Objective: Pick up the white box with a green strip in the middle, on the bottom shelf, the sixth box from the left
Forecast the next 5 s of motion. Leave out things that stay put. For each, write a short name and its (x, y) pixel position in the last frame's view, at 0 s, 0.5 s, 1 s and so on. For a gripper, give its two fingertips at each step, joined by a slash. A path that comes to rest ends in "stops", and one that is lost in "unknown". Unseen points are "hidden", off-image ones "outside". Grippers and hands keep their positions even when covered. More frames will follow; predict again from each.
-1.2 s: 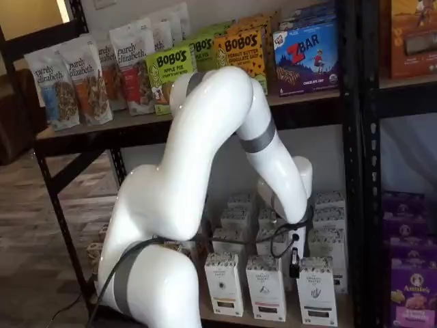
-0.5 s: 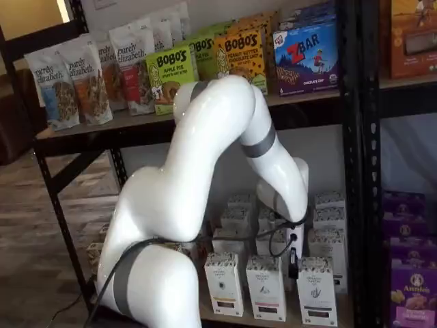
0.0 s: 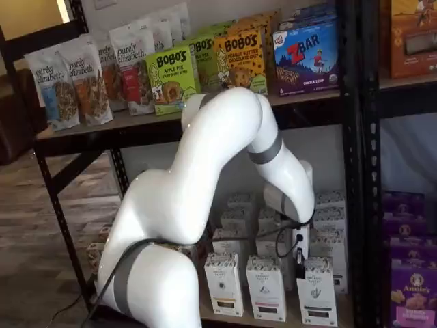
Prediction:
white box with green strip: (317, 292) (317, 292) (317, 292) (317, 292) (317, 292) (317, 292) (316, 292) (313, 294) (301, 301) (284, 297) (267, 284)
gripper: (300, 276)/(301, 252) (306, 281)/(307, 259) (309, 282)/(310, 262) (308, 284)/(309, 263) (308, 283)/(308, 266) (308, 282)/(308, 266) (308, 280)/(308, 269) (305, 283)/(305, 271) (293, 291)/(294, 279) (271, 287)/(273, 275) (253, 269)/(256, 256)

